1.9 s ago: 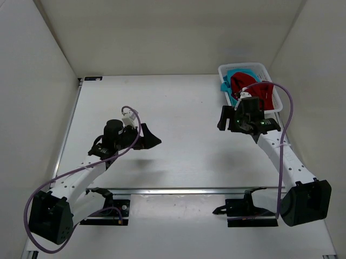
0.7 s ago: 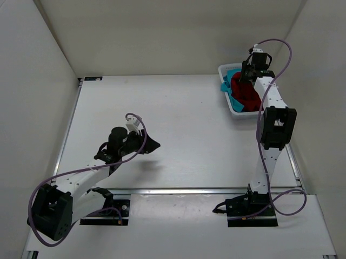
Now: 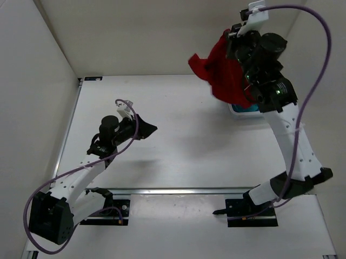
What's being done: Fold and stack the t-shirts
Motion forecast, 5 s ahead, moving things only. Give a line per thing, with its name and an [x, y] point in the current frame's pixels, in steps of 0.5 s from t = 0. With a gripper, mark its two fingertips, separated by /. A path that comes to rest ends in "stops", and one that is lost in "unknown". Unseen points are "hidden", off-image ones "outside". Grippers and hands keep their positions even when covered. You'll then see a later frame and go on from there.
red t-shirt: [227, 73] [187, 128] [178, 141] [178, 141] [176, 134] [163, 83] [150, 110] [161, 129] stops
robot's left gripper: [151, 126]/[157, 127] [135, 127]/[142, 126] [146, 143]/[155, 142] [149, 135]/[162, 134] [159, 129]/[159, 129] [127, 71]/[127, 71] [99, 64]/[99, 64] [128, 126]/[137, 120] [132, 126]/[141, 125] [127, 147]/[137, 144] [134, 142]/[134, 142]
robot's right gripper: [227, 32]/[227, 32] [207, 97]/[207, 97] [208, 116]/[216, 116] [214, 151]/[223, 153] [213, 144]/[213, 144] [208, 75]/[208, 75] [208, 70]/[208, 70] [196, 73]/[197, 73] [194, 112]/[194, 112] [191, 144]/[198, 144] [189, 140]/[189, 140]

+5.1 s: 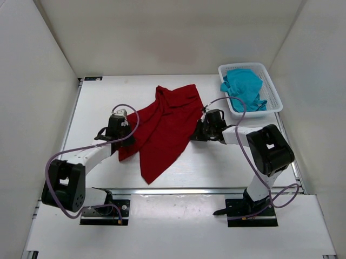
red t-shirt: [163, 130] [162, 128] [161, 128] [160, 127] [164, 124] [172, 120] stops
robot's left gripper: [134, 139]/[134, 139] [119, 118]/[120, 118] [108, 120]/[108, 120] [105, 125]/[105, 125] [109, 111]/[110, 111] [95, 128]/[107, 116] [108, 153]/[111, 147] [106, 151]/[107, 142] [107, 143]/[107, 141] [105, 131]/[105, 131] [116, 130]/[116, 130]
robot's right gripper: [191, 138]/[191, 138] [210, 131]/[211, 131] [191, 132]/[194, 132] [194, 131]/[199, 131] [212, 120]/[214, 121] [203, 124]/[209, 125] [195, 145]/[198, 145] [191, 154]/[194, 153] [190, 155]/[193, 154] [190, 171]/[197, 168] [189, 162]/[189, 162]

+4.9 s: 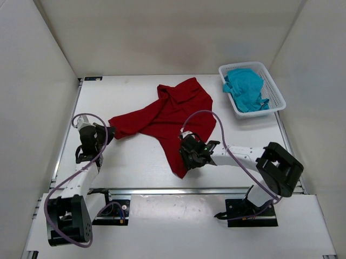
red t-shirt: [173, 120] [176, 121] [178, 121] [178, 121] [179, 121] [174, 109] [168, 117] [173, 137] [155, 79] [172, 96] [160, 120]
robot's left gripper: [114, 128]/[114, 128] [122, 134]/[122, 134] [128, 135]/[128, 135] [126, 136]/[126, 136] [126, 136]/[126, 136] [111, 78]/[111, 78] [86, 61]/[86, 61] [112, 103]/[112, 103] [83, 39]/[83, 39] [89, 83]/[89, 83] [102, 147]/[102, 147]
robot's right gripper: [186, 167]/[191, 164] [205, 156]/[208, 156] [203, 168]/[209, 168] [198, 170]/[203, 169] [202, 168]/[202, 168] [228, 93]/[228, 93] [231, 48]/[231, 48] [204, 71]/[204, 71] [229, 11]/[229, 11] [216, 81]/[216, 81] [214, 156]/[214, 156]

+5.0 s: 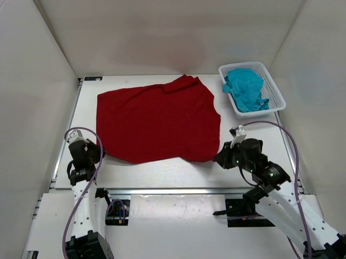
red t-shirt: [159, 121] [159, 121] [159, 116] [158, 114] stops
robot's left gripper: [103, 148]/[103, 148] [101, 145]/[101, 145] [97, 139]/[97, 139] [95, 135]/[95, 135] [97, 130]/[98, 129] [95, 134]/[98, 129] [109, 151]/[112, 144] [110, 145]/[112, 142] [109, 142]/[109, 142] stops
robot's right gripper: [213, 158]/[213, 158] [217, 145]/[217, 145] [211, 117]/[211, 117] [209, 104]/[209, 104] [209, 101]/[209, 101] [210, 109]/[210, 109] [215, 134]/[219, 135] [215, 130]/[215, 130] [213, 125]/[216, 125] [210, 131]/[211, 131] [214, 124]/[214, 124]

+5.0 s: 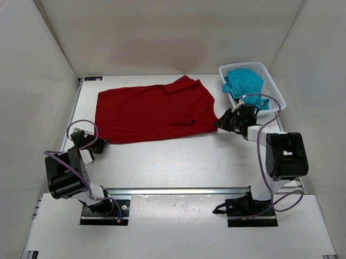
red t-shirt: [157, 112] [157, 112] [157, 112] [157, 112] [156, 112] [157, 115] [158, 117] [158, 117] [160, 127] [161, 136] [162, 137]
robot's left gripper: [108, 141]/[108, 141] [107, 141]/[107, 141] [113, 133]/[115, 130] [146, 127]/[148, 125] [141, 131]/[143, 129] [138, 133]/[140, 131] [139, 143]/[141, 141] [161, 134]/[164, 132] [165, 149]/[168, 148] [163, 150]/[166, 149] [144, 144]/[147, 142]
robot's right gripper: [214, 124]/[214, 124] [214, 125]/[215, 126] [212, 116]/[213, 117] [217, 134]/[219, 135] [212, 131]/[215, 132] [219, 133]/[219, 133] [221, 136]/[226, 138] [200, 129]/[200, 129] [209, 143]/[209, 143] [200, 143]/[206, 144] [194, 148]/[197, 148]

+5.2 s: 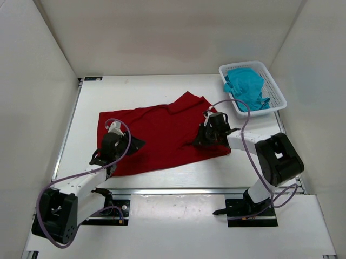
robot's left gripper: [142, 144]/[145, 142] [140, 146]/[143, 144] [147, 151]/[151, 150] [141, 156]/[145, 154] [145, 152]/[148, 151] [114, 109]/[118, 106] [99, 117]/[104, 113] [100, 115]/[104, 112] [102, 116]/[103, 116] [108, 116]/[108, 116] [107, 117]/[108, 116]
robot's right gripper: [193, 143]/[193, 143] [173, 123]/[177, 123] [199, 144]/[202, 144] [220, 146]/[223, 147] [205, 140]/[205, 140] [192, 128]/[192, 128] [190, 132]/[190, 132] [188, 134]/[188, 134] [194, 105]/[197, 105] [191, 87]/[197, 87] [186, 93]/[192, 93]

